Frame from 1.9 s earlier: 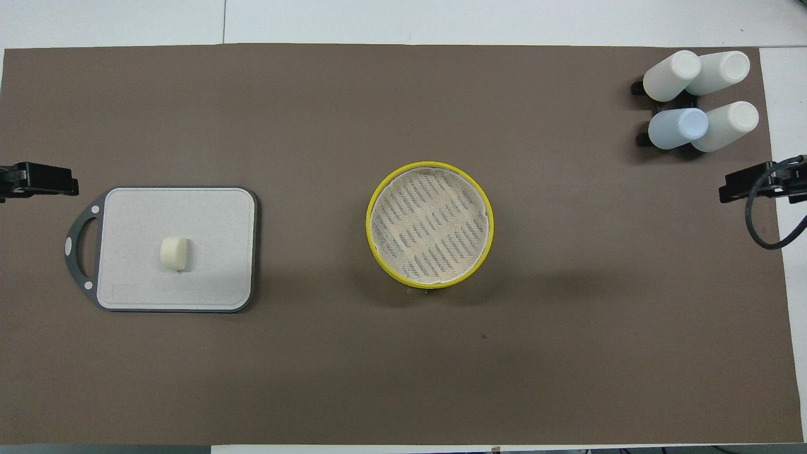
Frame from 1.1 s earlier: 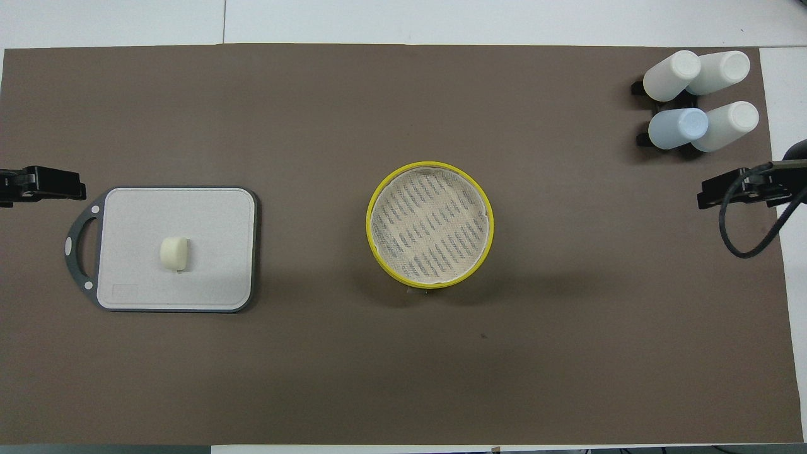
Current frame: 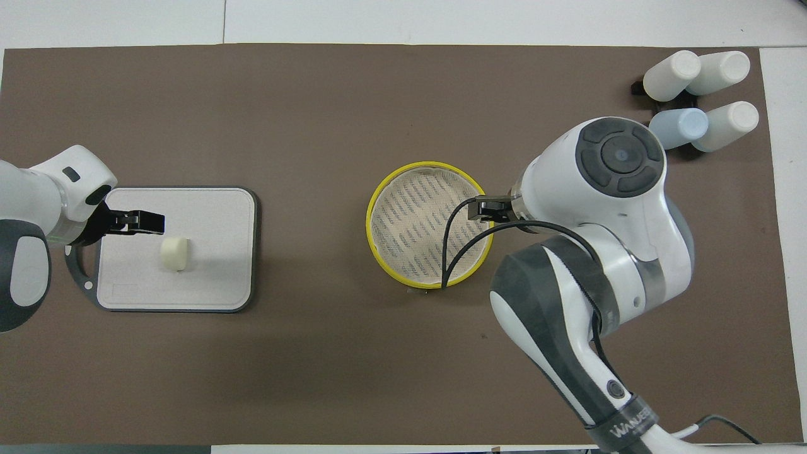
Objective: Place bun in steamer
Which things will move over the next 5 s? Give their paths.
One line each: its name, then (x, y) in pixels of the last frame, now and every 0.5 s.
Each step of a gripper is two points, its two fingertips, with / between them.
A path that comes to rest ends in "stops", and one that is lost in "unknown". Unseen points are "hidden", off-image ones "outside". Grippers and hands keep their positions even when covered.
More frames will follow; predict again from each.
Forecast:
small white bun: (175, 253) (175, 253) (175, 253) (175, 253) (175, 253) (174, 254) (186, 248) (211, 234) (236, 221) (315, 223) hidden
yellow-rimmed steamer lid: (430, 224) (430, 224) (430, 224) (430, 224) (430, 224) (430, 227) (475, 210) (563, 171) (651, 133) (687, 128) (684, 134)
robot's left gripper: (157, 227)/(104, 229) (179, 245)/(130, 246) (188, 249)/(141, 248) (190, 249)/(144, 248) (186, 251)/(143, 250) (184, 251)/(152, 250) (176, 251)/(164, 250) (153, 222)/(139, 223) (214, 208)/(199, 210) (346, 211)/(331, 215) (423, 221)/(408, 224)
robot's right gripper: (534, 220)/(480, 217) (457, 229)/(403, 221) (395, 240)/(345, 231) (390, 233)/(340, 227) (392, 231)/(344, 226) (378, 229)/(363, 228) (373, 220)/(368, 220) (491, 166)/(485, 167) (608, 131)/(603, 132) (627, 139)/(621, 140) (625, 143)/(620, 144)

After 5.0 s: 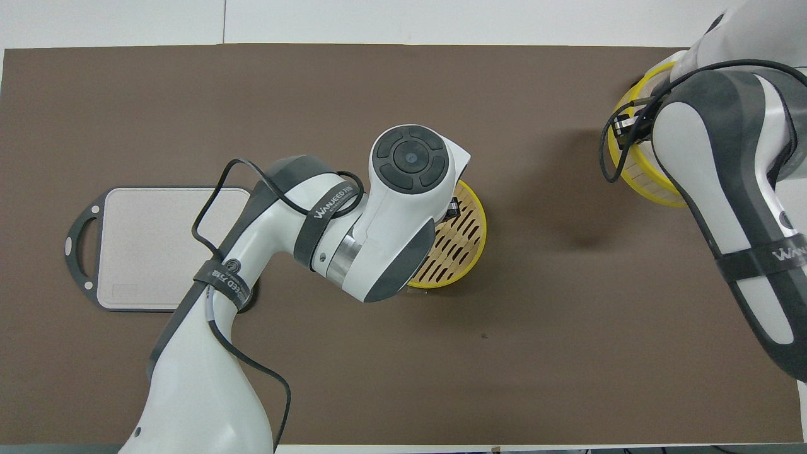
yellow-rimmed steamer lid: (685, 134) (682, 135) (677, 137) (662, 143) (621, 160) (512, 201) (437, 224) (429, 224) stops
robot's left gripper: (422, 222)/(408, 225) (427, 223)/(414, 226) (433, 230)/(416, 233) (447, 227)/(402, 236) (365, 171)/(314, 192) (221, 128)/(167, 156) (132, 148)/(70, 173) (87, 162)/(19, 182) (62, 181)/outside (56, 200)/outside (62, 199)/outside
robot's right gripper: (625, 143)/(620, 144) (623, 144)/(618, 145) (619, 146)/(613, 146) (607, 149)/(602, 149) (567, 157)/(562, 157) (448, 195)/(443, 194) (369, 211)/(364, 209) (369, 205)/(364, 204) (372, 210)/(368, 208) stops

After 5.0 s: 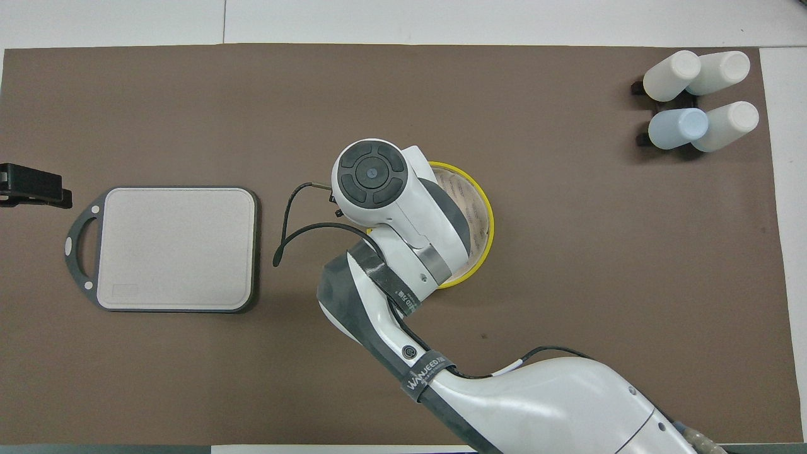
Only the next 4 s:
robot's right gripper: (376, 212)/(367, 209) (409, 218)/(362, 207) (554, 172)/(492, 173) (671, 173)/(610, 181) (744, 189)/(681, 192) (750, 188)/(686, 190) stops

